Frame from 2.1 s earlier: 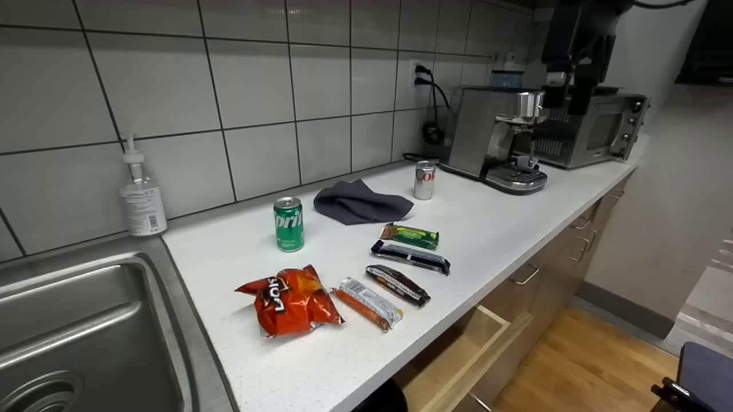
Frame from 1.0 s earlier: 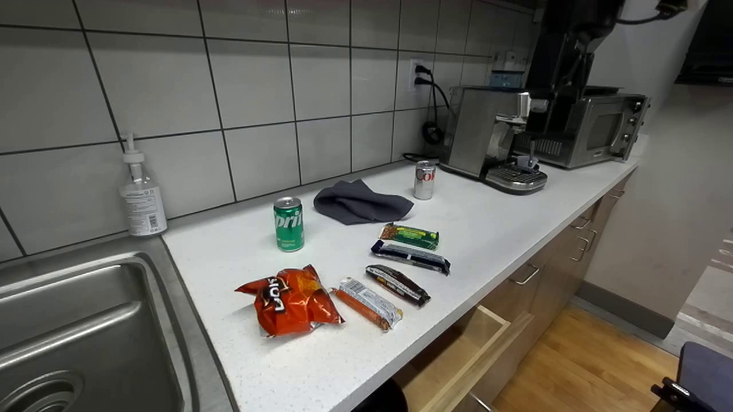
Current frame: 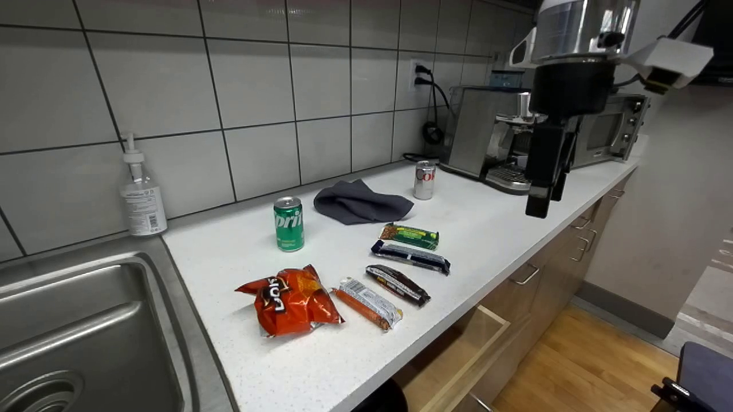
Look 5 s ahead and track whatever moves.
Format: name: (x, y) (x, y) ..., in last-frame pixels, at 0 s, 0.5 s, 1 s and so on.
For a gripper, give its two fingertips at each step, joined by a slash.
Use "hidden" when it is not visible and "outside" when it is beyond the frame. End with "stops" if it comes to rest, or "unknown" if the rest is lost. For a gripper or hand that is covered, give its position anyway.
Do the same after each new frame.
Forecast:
gripper: (549, 200)/(538, 216) (540, 231)/(528, 255) (521, 260)/(506, 288) (510, 287)/(488, 317) (496, 304)/(472, 335) (482, 317)/(458, 348) (472, 329)/(448, 361) (473, 340)/(448, 372) (475, 343)/(450, 375) (476, 343)/(451, 375) (492, 350)/(467, 385)

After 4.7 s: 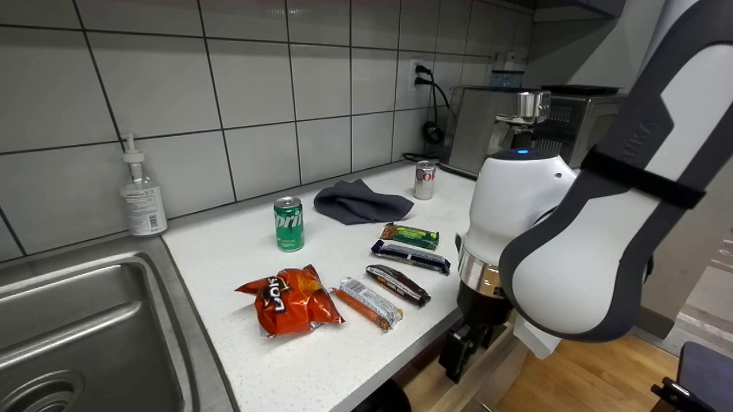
wooden drawer: (456, 363) (465, 368) (474, 373) (478, 375) (482, 377) (485, 378) stops
gripper: (480, 345)/(455, 378) (504, 357)/(479, 393) (530, 375)/outside (537, 380)/outside (546, 387)/outside (557, 394)/outside (568, 400)/outside (578, 400)/outside (577, 366)/(558, 409) (577, 312)/(566, 350) (560, 285)/(555, 321)

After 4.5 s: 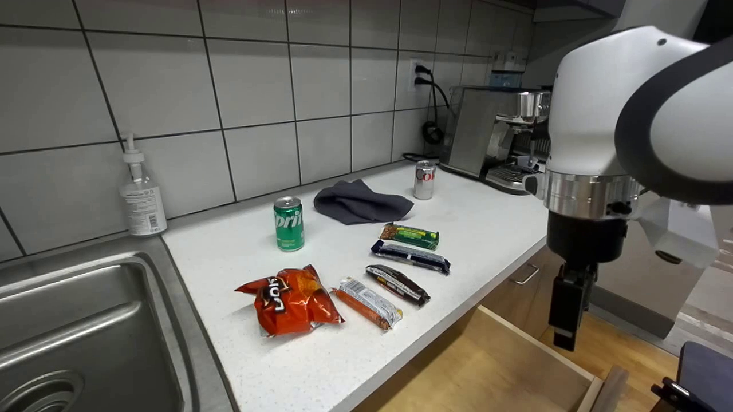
dark brown snack bar: (397, 284) (397, 284) (397, 284) (397, 284) (397, 284) (397, 284) (398, 283) (400, 281) (415, 280) (451, 287) (500, 311)
gripper: (576, 309)/(566, 347) (558, 283)/(553, 319) (512, 267)/(504, 300) (458, 270)/(444, 300) (419, 269)/(401, 296) (403, 267)/(383, 293) (395, 273)/(382, 289) (390, 280)/(386, 285) (403, 280)/(399, 284) (440, 288)/(437, 293) (485, 310)/(483, 316)

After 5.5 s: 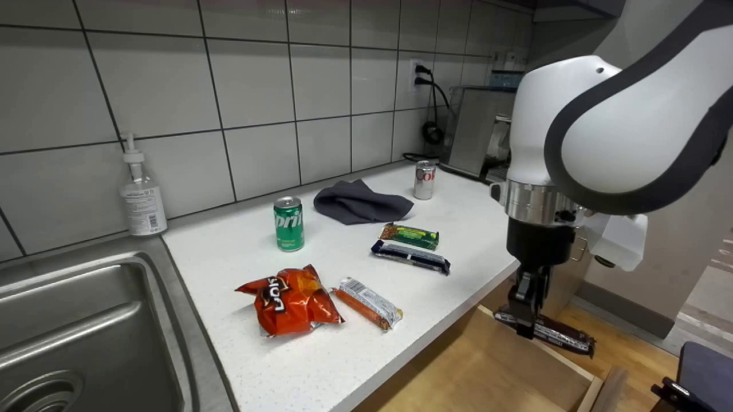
dark brown snack bar: (545, 332) (549, 339) (550, 346) (544, 356) (529, 388) stops
gripper: (528, 329)/(526, 335) (538, 335)/(535, 341) (535, 343)/(532, 348) (534, 341)/(528, 350) (536, 323)/(519, 349) (537, 298)/(520, 328) (523, 269)/(509, 300) (488, 249)/(473, 277) (455, 246)/(441, 272) (435, 248)/(422, 274) (423, 248)/(410, 273)

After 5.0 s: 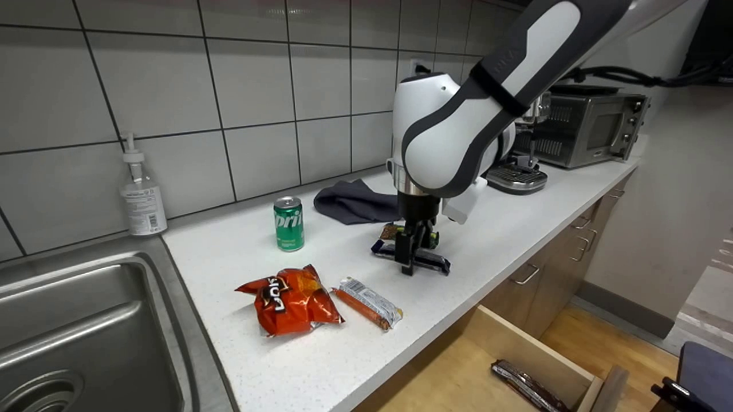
dark blue snack bar: (411, 256) (410, 256) (410, 253) (423, 250) (460, 266) (508, 291) (521, 309) (524, 324) (528, 340) (510, 363) (489, 385)
gripper: (423, 248)/(410, 273) (414, 254)/(407, 267) (412, 255)/(408, 263) (424, 251)/(420, 259) (460, 266)/(457, 275) (509, 292)/(507, 303) (541, 322)/(540, 335) (543, 334)/(541, 347) (528, 340)/(523, 352) (515, 343)/(508, 355) (513, 332)/(496, 356)

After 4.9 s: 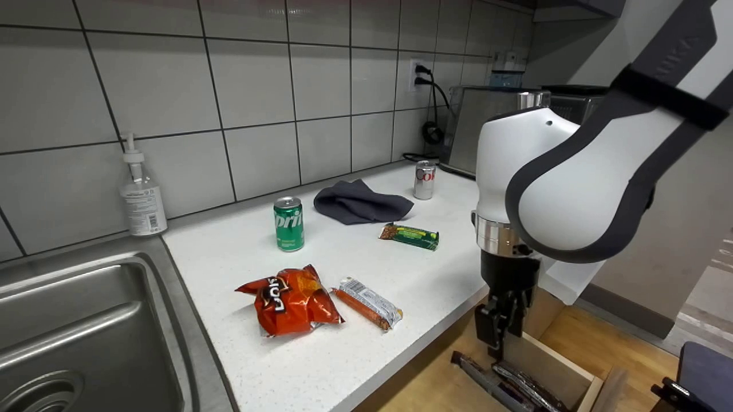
dark blue snack bar: (491, 385) (477, 391) stops
gripper: (513, 334)/(497, 356) (512, 316)/(488, 345) (508, 292)/(483, 317) (495, 261)/(472, 284) (482, 238)/(463, 261) (466, 222)/(453, 244) (450, 218)/(441, 240) (433, 220)/(425, 242) (425, 224)/(418, 246) (417, 232)/(412, 246) (414, 233)/(411, 242)

